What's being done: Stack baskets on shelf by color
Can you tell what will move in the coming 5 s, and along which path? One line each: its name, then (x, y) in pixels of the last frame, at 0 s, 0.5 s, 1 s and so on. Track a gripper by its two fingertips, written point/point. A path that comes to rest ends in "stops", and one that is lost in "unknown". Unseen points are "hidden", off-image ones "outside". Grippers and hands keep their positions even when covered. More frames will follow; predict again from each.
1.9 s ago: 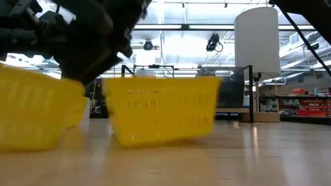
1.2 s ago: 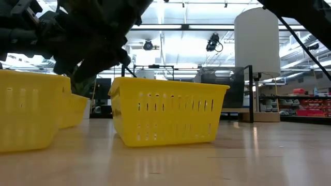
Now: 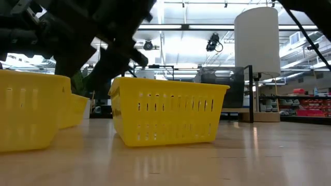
yellow plastic basket: (167, 111) (167, 111) (197, 112) (202, 112) (208, 112) (220, 112) (233, 112) (235, 112) (231, 112) (219, 113) (219, 112)
yellow plastic basket: (21, 110) (24, 109) (59, 93) (80, 106) (116, 75) (158, 64) (199, 53) (213, 51) (218, 63) (216, 95) (217, 99)
robot's right gripper: (60, 86)/(88, 92) (66, 93)/(85, 99) (78, 99)/(80, 100) (88, 73)/(88, 73) (108, 45)/(108, 45) (145, 32)/(145, 32) (174, 39)/(174, 39) (194, 27)/(194, 27) (203, 44)/(203, 44) (206, 68)/(209, 70) (202, 41)/(211, 52)

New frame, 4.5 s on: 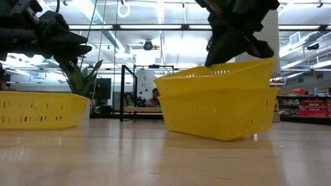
yellow plastic basket: (216, 95) (217, 99) (219, 104) (219, 106) stops
robot's left gripper: (92, 50)/(89, 43) (92, 50)/(89, 43) (92, 50)/(89, 43) (92, 50)/(89, 43) (92, 50)/(89, 43) (92, 50)/(89, 43) (93, 49)/(90, 42) (68, 74)/(67, 65) (55, 65)/(54, 57) (59, 76)/(57, 72) (66, 89)/(61, 89)
robot's right gripper: (206, 68)/(209, 70) (202, 41)/(211, 52) (175, 79)/(176, 79) (173, 76)/(172, 75) (149, 39)/(153, 45) (121, 14)/(126, 25) outside/(128, 2) (150, 14)/(150, 18) (164, 18)/(164, 22) (183, 10)/(183, 14) (188, 10)/(186, 14)

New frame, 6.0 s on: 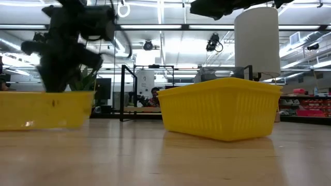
yellow plastic basket: (219, 112) (219, 112) (219, 112) (208, 112) (195, 112) (182, 112) (177, 112) (172, 112) (171, 112) (171, 112) (161, 112)
yellow plastic basket: (219, 106) (219, 106) (219, 106) (208, 106) (195, 106) (182, 106) (177, 106) (172, 106) (171, 106) (171, 106) (161, 107)
yellow plastic basket: (41, 110) (125, 48) (181, 41) (189, 55) (185, 70) (182, 85) (176, 88) (169, 90) (169, 94) (169, 98) (161, 102)
robot's left gripper: (58, 104)/(58, 104) (130, 51)/(130, 51) (188, 37)/(188, 37) (202, 39)/(202, 39) (193, 62)/(193, 62) (191, 64)/(186, 64) (179, 69)/(179, 68) (171, 67)/(170, 66) (174, 72)/(169, 66) (152, 77)/(150, 72) (144, 98)/(140, 100)
robot's right gripper: (190, 6)/(188, 10) (212, 3)/(208, 10) outside/(229, 5) outside/(236, 3) outside/(235, 4) outside/(234, 4) outside/(234, 2) outside/(233, 2) outside/(233, 2) outside outside/(230, 0)

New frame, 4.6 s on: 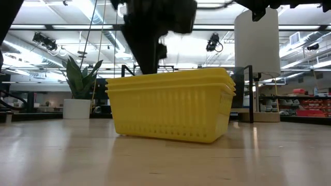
yellow plastic basket: (171, 112) (158, 112) (155, 112) (152, 111) (148, 111) (149, 95) (148, 79) (147, 80) (145, 86) (146, 95) (147, 97)
yellow plastic basket: (171, 106) (158, 107) (155, 107) (152, 107) (148, 107) (148, 91) (147, 76) (147, 77) (145, 83) (146, 93) (147, 95)
yellow plastic basket: (170, 99) (158, 103) (155, 103) (152, 104) (148, 104) (148, 88) (147, 73) (146, 74) (145, 81) (146, 91) (147, 93)
robot's left gripper: (150, 86)/(148, 83) (146, 94)/(142, 97) (155, 63)/(153, 63) (133, 90)/(136, 89) (120, 106)/(121, 107) (139, 80)/(139, 80) (147, 65)/(147, 65) (147, 67)/(147, 68) (145, 71)/(144, 71) (147, 76)/(145, 77) (166, 40)/(166, 39)
robot's right gripper: outside outside/(230, 0) outside/(230, 0) outside/(230, 1) outside outside outside outside outside outside outside

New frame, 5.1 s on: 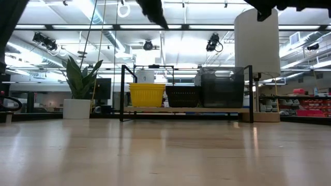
robot's left gripper: (166, 30)/(166, 28) (165, 10)/(165, 8) (143, 11)/(142, 10) (107, 6)/(106, 5) (84, 4)/(84, 4) (82, 11)/(79, 9) outside (65, 33)/(62, 32) (67, 26)/(64, 24) stops
robot's right gripper: outside outside (269, 2)/(263, 9) (258, 30)/(254, 37) (257, 32)/(253, 40) stops

